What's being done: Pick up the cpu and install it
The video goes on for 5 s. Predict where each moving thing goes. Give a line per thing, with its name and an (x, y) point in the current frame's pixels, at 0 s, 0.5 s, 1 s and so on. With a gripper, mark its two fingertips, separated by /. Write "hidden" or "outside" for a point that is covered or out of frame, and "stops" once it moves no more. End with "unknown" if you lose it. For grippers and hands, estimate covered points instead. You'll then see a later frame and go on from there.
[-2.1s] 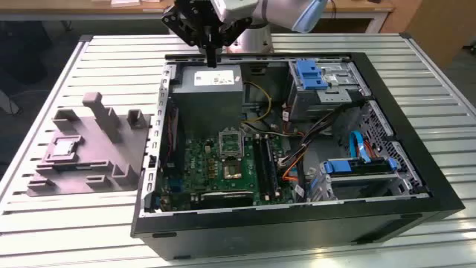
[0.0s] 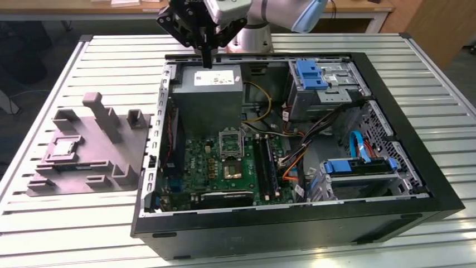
gripper: (210, 68)/(210, 68) (209, 68)/(209, 68) (209, 68)/(209, 68) (207, 68)/(206, 68) (206, 68)/(206, 69) (206, 69)/(205, 69) (205, 69)/(204, 69) (203, 70)/(203, 70) (198, 71)/(198, 71) (197, 71)/(196, 71) (194, 71)/(194, 71)

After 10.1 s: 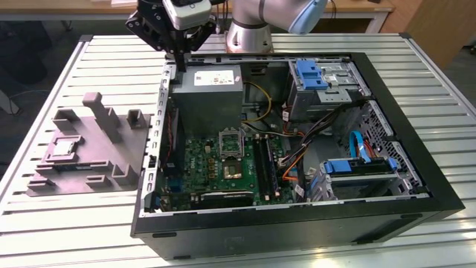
gripper: (185, 72)/(184, 72) (184, 72)/(184, 72) (183, 72)/(183, 72) (182, 72)/(182, 72) (182, 72)/(181, 72) (179, 72)/(179, 72) (178, 72)/(178, 72) stops

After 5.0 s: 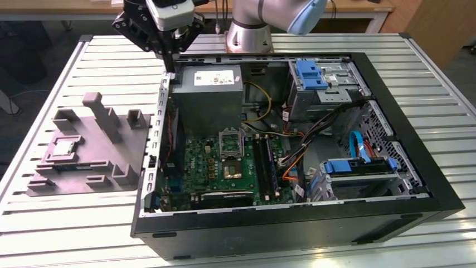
gripper: (174, 72)/(174, 72) (173, 72)/(173, 72) (173, 72)/(173, 72) (172, 73)/(172, 73) (171, 73)/(170, 73) (169, 73)/(169, 73) (168, 73)/(168, 73) (167, 73)/(167, 73) (166, 73)/(166, 73) stops

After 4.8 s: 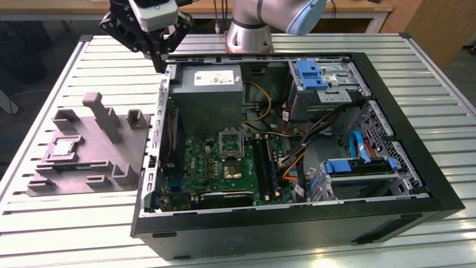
gripper: (164, 73)/(163, 73) (162, 73)/(162, 73) (162, 73)/(161, 73) (161, 73)/(161, 73) (159, 73)/(158, 73) (157, 73)/(157, 73) (155, 74)/(155, 74) (152, 74)/(152, 74) (150, 74)/(149, 74) stops

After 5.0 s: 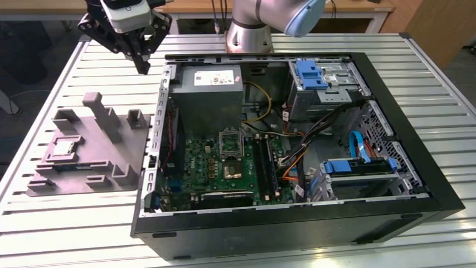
gripper: (147, 74)/(146, 74) (145, 74)/(145, 74) (143, 74)/(143, 74) (142, 75)/(141, 75) (140, 75)/(139, 75) (138, 75)/(138, 75) (136, 75)/(136, 75) (135, 75)/(134, 75) (133, 75)/(132, 75) (131, 75)/(131, 75) (129, 75)/(129, 75)

